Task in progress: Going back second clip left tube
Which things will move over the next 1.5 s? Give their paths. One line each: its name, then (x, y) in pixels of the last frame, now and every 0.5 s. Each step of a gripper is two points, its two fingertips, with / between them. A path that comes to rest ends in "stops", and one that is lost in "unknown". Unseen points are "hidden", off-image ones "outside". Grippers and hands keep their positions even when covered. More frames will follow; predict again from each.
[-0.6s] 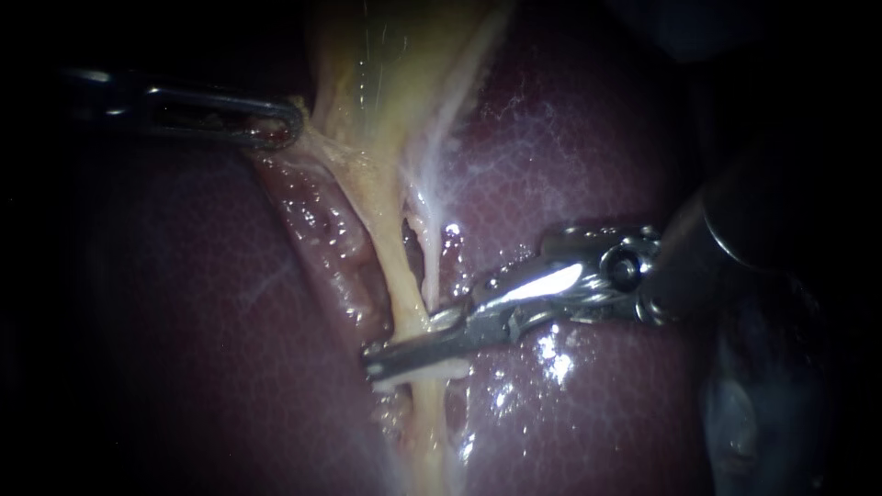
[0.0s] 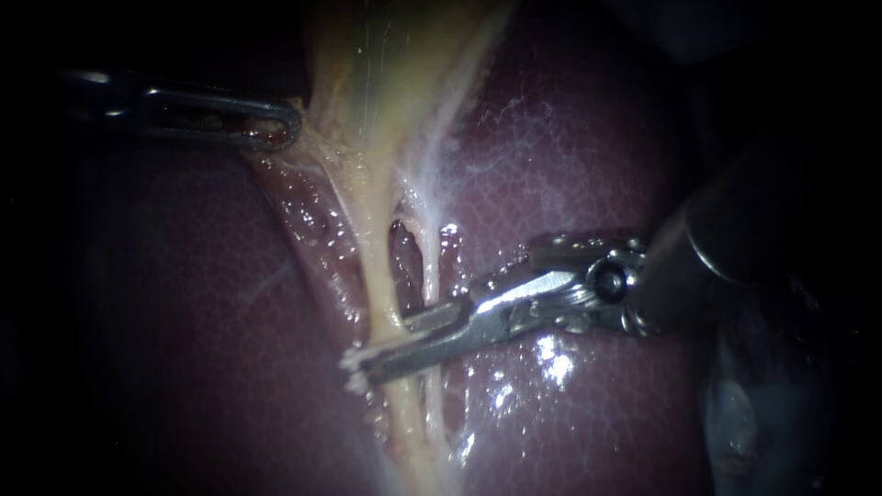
left gripper: (300, 118)/(298, 135) (299, 120)/(297, 136) (297, 122)/(294, 139) (318, 137)/(314, 153)
right gripper: (349, 360)/(353, 378) (413, 313)/(409, 383) (478, 264)/(480, 353) (515, 246)/(518, 338)

